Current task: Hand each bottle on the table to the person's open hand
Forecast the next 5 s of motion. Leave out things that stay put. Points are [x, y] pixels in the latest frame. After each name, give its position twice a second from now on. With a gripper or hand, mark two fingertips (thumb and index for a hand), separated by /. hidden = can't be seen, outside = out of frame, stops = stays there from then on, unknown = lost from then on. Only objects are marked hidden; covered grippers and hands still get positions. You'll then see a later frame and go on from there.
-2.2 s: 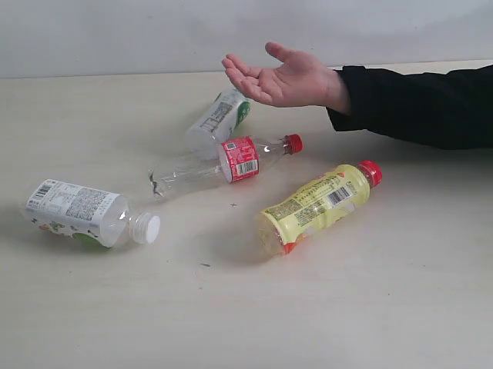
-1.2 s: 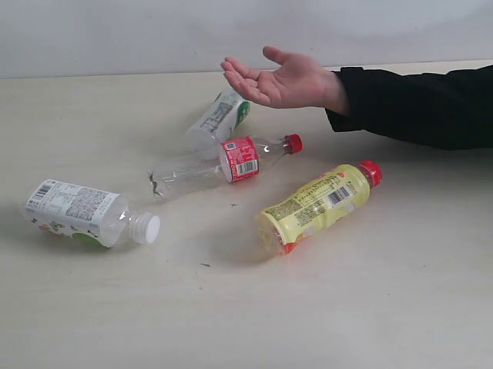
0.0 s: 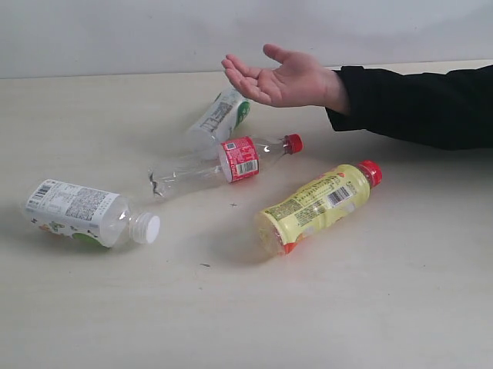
clear bottle with white label: [91, 214] [91, 214] [91, 214] [91, 214] [91, 215] [89, 215] [88, 216] [87, 202] [197, 134] [265, 88] [269, 72]
person's hand: [265, 48]/[227, 55] [265, 48]/[229, 55] [265, 48]/[229, 55] [265, 48]/[229, 55] [265, 48]/[230, 55] [265, 48]/[230, 55] [265, 48]/[230, 55] [265, 49]/[230, 56] [266, 50]/[230, 57] [269, 51]/[230, 61] [274, 52]/[230, 66]
robot's left gripper: outside [76, 81]/[77, 81] outside [47, 163]/[47, 163] [90, 155]/[67, 210] [101, 175]/[73, 232] [111, 195]/[84, 250] [73, 193]/[57, 235] [164, 109]/[205, 134] [277, 87]/[329, 74] [272, 64]/[312, 37]

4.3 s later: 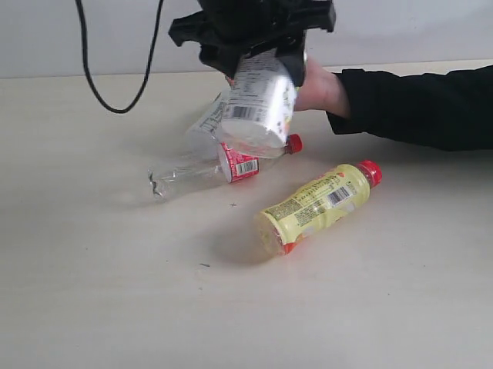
clear bottle with white label: [263, 94] [267, 78] [271, 63] [275, 68] [467, 40] hidden hidden hidden hidden hidden hidden
yellow bottle with red cap: [317, 208] [317, 208] [317, 208] [317, 208] [317, 208] [317, 208] [317, 208] [317, 208] [317, 208] [308, 154] [298, 100]
person's hand: [267, 51]/[230, 58] [272, 52]/[230, 64] [277, 52]/[230, 69] [287, 55]/[225, 81] [462, 12]/[430, 15] outside outside outside [271, 45]/[236, 46] [272, 52]/[233, 55] [273, 60]/[231, 64]
robot's left gripper: [254, 89]/[308, 87] [255, 75]/[298, 54] [272, 77]/[308, 51] [245, 72]/[296, 44] [219, 45]/[274, 48] [276, 123]/[328, 159] [316, 156]/[371, 204] [303, 195]/[350, 243] [297, 216]/[339, 264] [299, 222]/[329, 257] [283, 75]/[335, 89]

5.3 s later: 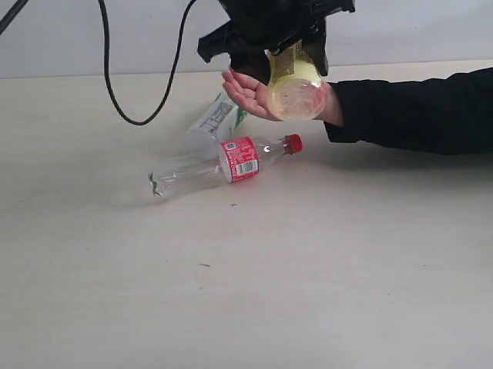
yellow bottle with red cap: [292, 68] [284, 69] [279, 79] [278, 84] [285, 70] hidden hidden hidden hidden hidden hidden
person's hand: [273, 65]/[230, 69] [278, 62]/[229, 69] [285, 60]/[230, 73] [291, 61]/[233, 79] [296, 60]/[253, 63] outside outside outside [283, 30]/[247, 30] [268, 42]/[232, 45] [267, 44]/[231, 48]
robot's left gripper: [289, 93]/[339, 78] [283, 88]/[325, 66] [276, 111]/[315, 91] [277, 111]/[320, 89] [270, 74]/[327, 46] [242, 68]/[296, 79] [203, 124]/[228, 165] [216, 128]/[236, 170] [198, 149]/[218, 187] [199, 169]/[218, 206] [199, 184]/[210, 205]

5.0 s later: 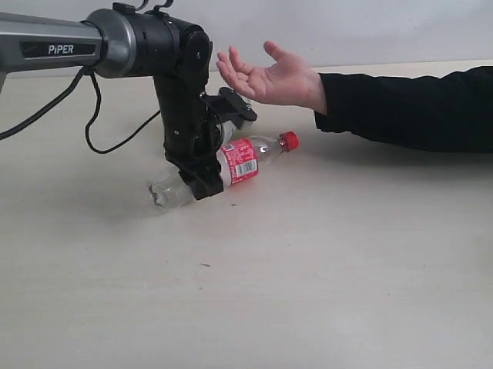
clear cola bottle with red label: [221, 168] [280, 110] [283, 40] [275, 60] [267, 63] [267, 66] [295, 55] hidden hidden hidden hidden
person's hand: [267, 44]/[231, 48] [270, 58]/[229, 58] [273, 63]/[225, 64] [278, 58]/[226, 70] [281, 56]/[229, 73] [284, 56]/[237, 75] [308, 28]/[272, 37] outside outside outside [466, 51]/[426, 129]
robot's left gripper: [199, 184]/[210, 205] [246, 143]/[266, 167] [286, 71]/[323, 54] [287, 94]/[316, 73] [280, 100]/[307, 81] [269, 105]/[314, 70] [270, 95]/[323, 59] [223, 65]/[284, 61] [185, 49]/[238, 69] [197, 64]/[246, 86] [210, 63]/[258, 85]

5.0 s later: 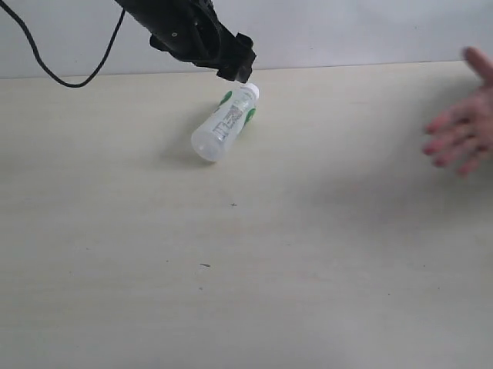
frosted bottle with green and white label: [225, 123] [225, 123] [225, 123] [228, 124] [227, 124] [225, 123] [224, 123] [223, 111] [193, 42] [284, 104] [293, 108]
person's hand: [466, 51]/[426, 129] [344, 115]/[293, 167] [308, 62]/[293, 71] [288, 98]/[264, 105] [278, 116]/[250, 123] [275, 121]/[245, 128] [273, 125]/[241, 133] [272, 126]/[240, 135] [273, 123]/[233, 140] [277, 119]/[234, 138] [283, 111]/[234, 132]
robot's left gripper: [210, 63]/[258, 85] [221, 97]/[265, 119] [227, 114]/[268, 135] [226, 122]/[266, 144] [226, 123]/[265, 145] [222, 127]/[260, 152] [217, 139]/[255, 163] [206, 129]/[237, 146] [175, 73]/[228, 82] [268, 151]/[328, 146] [285, 161]/[343, 154]

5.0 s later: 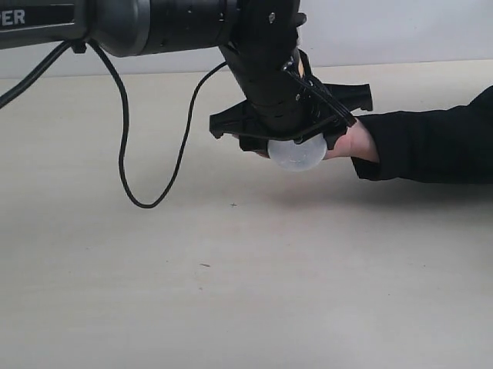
frosted bottle with green and white label: [293, 108] [374, 65] hidden hidden hidden hidden hidden hidden hidden hidden hidden
person's hand: [283, 111]/[234, 132] [364, 34]/[335, 39] outside outside outside outside outside outside outside outside outside
robot's left gripper: [285, 161]/[343, 154] [266, 151]/[349, 149] [238, 106]/[319, 132] [253, 100]/[315, 145] [181, 60]/[181, 60] [155, 47]/[156, 47] [155, 47]/[156, 47] [17, 72]/[17, 72] outside outside outside

